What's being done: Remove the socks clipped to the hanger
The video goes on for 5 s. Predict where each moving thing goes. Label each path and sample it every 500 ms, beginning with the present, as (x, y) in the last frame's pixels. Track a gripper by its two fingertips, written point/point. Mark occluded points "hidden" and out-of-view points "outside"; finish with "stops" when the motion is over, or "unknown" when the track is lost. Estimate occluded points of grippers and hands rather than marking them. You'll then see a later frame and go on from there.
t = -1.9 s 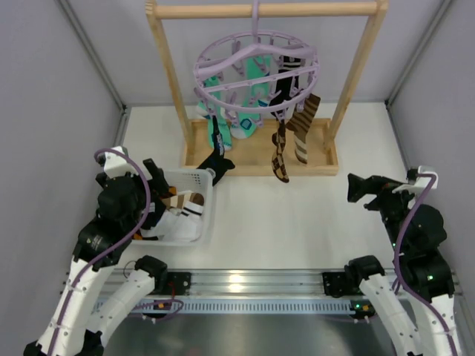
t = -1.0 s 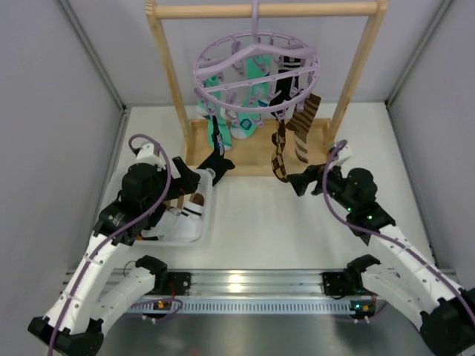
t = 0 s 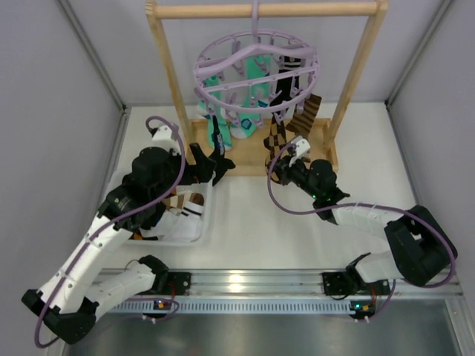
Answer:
brown argyle sock: (276, 150) (271, 158) (266, 164) (262, 168) (261, 171) (259, 173) (257, 182) (254, 194) (260, 197) (264, 197) (199, 199)
robot's left gripper: (188, 165)/(214, 163) (203, 134)/(228, 132) (243, 125)/(279, 133) (253, 114)/(286, 122) (254, 115)/(282, 121) (255, 116)/(283, 121) (262, 115)/(283, 119) (267, 115)/(274, 116) (252, 125)/(278, 131) (186, 149)/(219, 150) (119, 159)/(151, 144)
robot's right gripper: (269, 162)/(270, 162) (262, 168)/(262, 168) (256, 174)/(257, 173) (252, 178)/(253, 178) (252, 178)/(253, 178) (251, 179)/(251, 179) (248, 182)/(249, 181) (249, 183)/(249, 182) (267, 190)/(267, 189) (263, 190)/(263, 189) (193, 184)/(193, 183)

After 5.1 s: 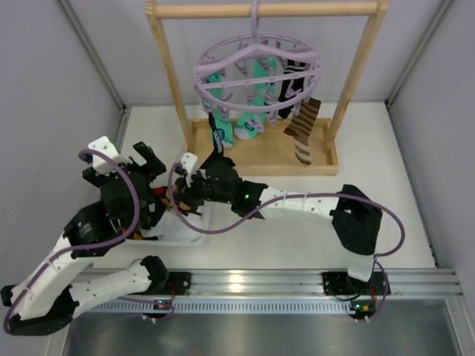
brown argyle sock: (181, 200) (175, 216) (179, 216) stops
black sock with blue and white lettering: (217, 154) (217, 154) (217, 154) (217, 154) (216, 154) (226, 144) (237, 160) (244, 173) (248, 180) (249, 183) (249, 185)
brown striped sock: (302, 129) (302, 129) (303, 129) (301, 129) (303, 129) (295, 133) (300, 130) (309, 118) (305, 101) stops
black sock with white stripes: (292, 88) (292, 88) (292, 88) (292, 88) (292, 88) (291, 92) (291, 89) (280, 83) (264, 76) stops
mint green sock: (217, 112) (217, 112) (217, 112) (217, 112) (217, 112) (215, 109) (217, 110) (216, 111) (216, 111) (211, 112) (208, 113)
mint green sock: (256, 99) (256, 99) (256, 99) (256, 99) (256, 99) (259, 101) (257, 100) (249, 94) (237, 84) stops
robot's left gripper: (117, 163)/(149, 148) (134, 166)/(164, 152) (185, 173)/(214, 168) (177, 166)/(206, 162) (171, 169)/(201, 166) (173, 147)/(204, 142) (193, 115)/(226, 109) (212, 115)/(241, 110) (223, 117)/(249, 113) (237, 121)/(258, 120) (242, 117)/(254, 117)
robot's right gripper: (171, 195)/(173, 192) (188, 203)/(198, 185) (246, 196)/(264, 180) (228, 172)/(244, 157) (221, 158)/(222, 157) (238, 152)/(239, 151) (245, 180)/(246, 180) (253, 191)/(254, 190) (254, 194)/(255, 193) stops

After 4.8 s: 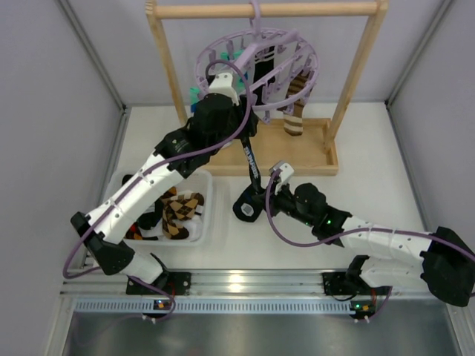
black sock with blue and white lettering: (249, 184) (249, 186) (253, 188) (257, 190) (263, 208) (254, 194) (189, 204) (168, 210) (171, 211) (175, 212) (179, 212)
brown striped sock: (296, 104) (310, 100) (309, 100) (308, 99) (302, 99) (294, 108) (299, 112) (299, 118) (298, 124) (301, 125) (306, 122)
black sock with white stripes: (263, 75) (267, 73) (267, 73) (267, 72) (264, 75) (263, 83) (268, 85) (276, 85) (279, 89) stops
mint green sock: (209, 113) (207, 113) (207, 112) (207, 111) (208, 120) (206, 130) (204, 126) (209, 124) stops
mint green sock: (234, 85) (235, 84) (235, 83) (235, 82) (232, 89) (233, 99) (235, 99) (240, 97) (242, 100) stops
robot's left gripper: (239, 119)/(256, 118) (244, 117)/(252, 117) (245, 117)/(253, 117) (242, 115)/(250, 115) (231, 120)/(261, 121) (170, 141)/(202, 139) (122, 158)/(154, 149) (94, 170)/(124, 153) (95, 171)/(125, 154) (102, 168)/(132, 152) (112, 165)/(142, 151)
robot's right gripper: (253, 195)/(254, 195) (252, 197)/(253, 196) (255, 198)/(256, 197) (263, 205)/(263, 204) (267, 202)/(267, 201) (259, 182)/(260, 182) (191, 179)/(192, 178) (167, 220)/(167, 220) (160, 220)/(168, 205) (165, 213)/(176, 191) (186, 210)/(198, 191)

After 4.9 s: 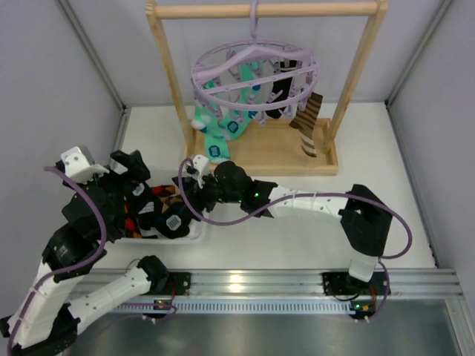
brown striped sock: (307, 122) (303, 121) (303, 121) (306, 118) (309, 121) (291, 140) (299, 136) (301, 134) (299, 135) (289, 138) (271, 144)
black sock with white stripes: (281, 90) (277, 89) (276, 88) (283, 82) (292, 85) (292, 91) stops
round purple clip hanger: (255, 77) (254, 77) (255, 76) (262, 70) (259, 73) (253, 76) stops
mint green sock: (211, 124) (210, 124) (211, 124) (214, 120) (215, 114) (211, 111) (213, 114) stops
mint green sock: (243, 102) (241, 102) (240, 102) (248, 94) (257, 98) (258, 102) stops
robot's left gripper: (107, 166)/(137, 151) (171, 158)/(201, 154) (191, 142)/(217, 137) (197, 131)/(221, 126) (193, 130)/(216, 122) (204, 141)/(229, 137) (189, 166)/(215, 160) (179, 173)/(204, 166) (175, 162)/(201, 158) (155, 140)/(183, 138) (197, 104)/(228, 104)
robot's right gripper: (180, 212)/(191, 193) (243, 190)/(263, 171) (271, 197)/(293, 178) (269, 201)/(290, 182) (265, 207)/(284, 186) (273, 192)/(296, 178) (296, 159)/(321, 154) (292, 145)/(313, 137) (287, 146)/(299, 140) (285, 153)/(286, 152) (255, 169)/(256, 168)

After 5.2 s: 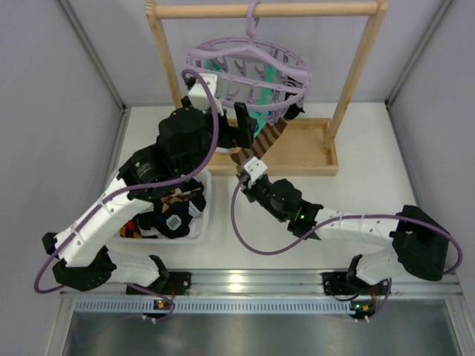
brown striped sock: (257, 148) hidden (201, 166) (205, 165) (207, 167) (213, 169) (201, 196) (207, 196) (184, 197) (150, 201) (138, 217)
black sock with white stripes: (292, 98) (290, 137) (285, 151) (284, 149) (289, 148) (289, 148) (290, 147) (292, 145) (289, 147) (282, 149) (279, 150)
mint green sock: (217, 109) (243, 102) (267, 99) (268, 99) (267, 98) (268, 95) (269, 99) (265, 109) (268, 106) (271, 102) (271, 102)
mint green sock: (260, 102) (273, 124) (297, 124) (299, 122) (298, 121) (298, 119) (298, 118) (298, 117) (298, 120) stops
robot's left gripper: (220, 115)/(253, 119) (215, 113)/(252, 118) (199, 109)/(234, 110) (202, 111)/(232, 111) (210, 112)/(232, 114) (217, 113)/(225, 114) (214, 114)/(232, 116) (162, 136)/(195, 133) (122, 165)/(153, 153) (100, 178)/(126, 159) (101, 178)/(127, 159)
robot's right gripper: (237, 174)/(238, 174) (204, 186)/(205, 186) (204, 186)/(205, 185) (204, 187)/(204, 186) (203, 188)/(204, 188) (207, 192)/(207, 192) (221, 196)/(221, 195) (225, 195)/(226, 194) (194, 192)/(195, 191) (148, 192)/(149, 188) (170, 202)/(178, 173)

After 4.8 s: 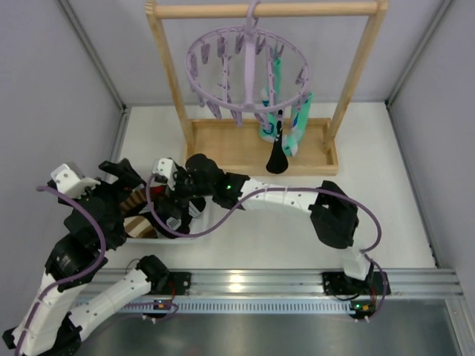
black sock with white stripes: (278, 151) (281, 149) (281, 150) (277, 150) (272, 153) (261, 158) (237, 158) (232, 161) (240, 167) (244, 170) (243, 173)
mint green sock: (271, 102) (271, 102) (271, 102) (271, 102) (271, 101) (273, 101) (278, 109) (291, 106) (295, 106) stops
mint green sock: (298, 124) (298, 124) (298, 124) (298, 124) (297, 124) (295, 125) (284, 133) (277, 141) (280, 142) stops
robot's left gripper: (98, 179)/(125, 159) (122, 169)/(152, 156) (142, 165)/(173, 157) (147, 164)/(179, 159) (150, 164)/(182, 160) (161, 144)/(192, 140) (209, 108)/(241, 111) (220, 111)/(252, 118) (230, 124)/(256, 130) (243, 120)/(264, 124) (250, 118)/(257, 120)
robot's right gripper: (157, 211)/(162, 183) (223, 181)/(241, 157) (276, 162)/(298, 150) (264, 157)/(279, 142) (258, 150)/(264, 142) (250, 156)/(250, 155) (223, 166)/(224, 166) (218, 175)/(219, 174) (231, 175)/(232, 174) (230, 180)/(230, 179) (228, 182)/(229, 181)

